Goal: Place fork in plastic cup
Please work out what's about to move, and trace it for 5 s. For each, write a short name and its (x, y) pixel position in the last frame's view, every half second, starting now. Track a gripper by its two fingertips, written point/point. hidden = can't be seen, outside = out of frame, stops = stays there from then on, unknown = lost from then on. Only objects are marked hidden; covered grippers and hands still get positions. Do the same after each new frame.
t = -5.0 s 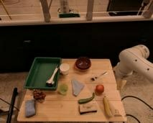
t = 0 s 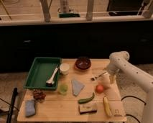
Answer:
metal fork: (99, 76) (99, 76) (99, 76) (99, 76) (99, 76) (99, 76) (99, 76) (100, 75) (101, 74) (102, 72) (103, 71)
robot's right gripper: (112, 84)/(104, 72) (111, 84)/(104, 72) (111, 84)/(103, 72) (111, 84)/(103, 73) (108, 83)/(100, 72) (106, 83)/(98, 72) (103, 81)/(98, 75) (101, 78)/(100, 78) (101, 79)/(100, 78) (102, 78)/(101, 77) (104, 72)/(103, 72)

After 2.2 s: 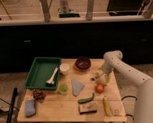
metal fork: (99, 76) (99, 76) (99, 76) (100, 75) (101, 73) (103, 72) (103, 71) (102, 72) (101, 73) (100, 73) (99, 74)
robot's right gripper: (107, 83)/(99, 72) (105, 83)/(97, 73) (102, 80)/(99, 77) (101, 78)/(100, 78) (101, 79)/(101, 78) (102, 75)/(102, 75) (104, 72)/(103, 71) (104, 73)/(103, 72) (104, 74)/(103, 73) (102, 75)/(102, 75) (100, 78)/(98, 75)

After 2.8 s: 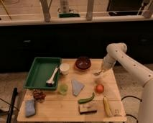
metal fork: (103, 71) (102, 72) (102, 72) (101, 73) (100, 74) (99, 74) (98, 75) (97, 75) (96, 76) stops
robot's right gripper: (104, 72)/(103, 72) (104, 73)/(104, 72) (104, 74)/(103, 73) (103, 75)/(102, 74) (101, 76)/(100, 75) (99, 78)/(98, 76) (99, 79)/(97, 75) (98, 79)/(97, 77) (98, 79)/(96, 76) (97, 78)/(96, 76) (97, 78)/(96, 76)

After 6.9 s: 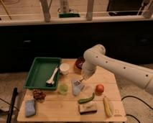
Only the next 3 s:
metal fork: (83, 79) (77, 81) (73, 83) (69, 85) (66, 86) (64, 87) (63, 87)
robot's right gripper: (85, 80)/(84, 78) (80, 82)/(79, 80) (74, 84)/(73, 83) (70, 86)/(68, 85) (66, 87)/(65, 87) (65, 87)/(63, 87) (64, 87)/(62, 87)

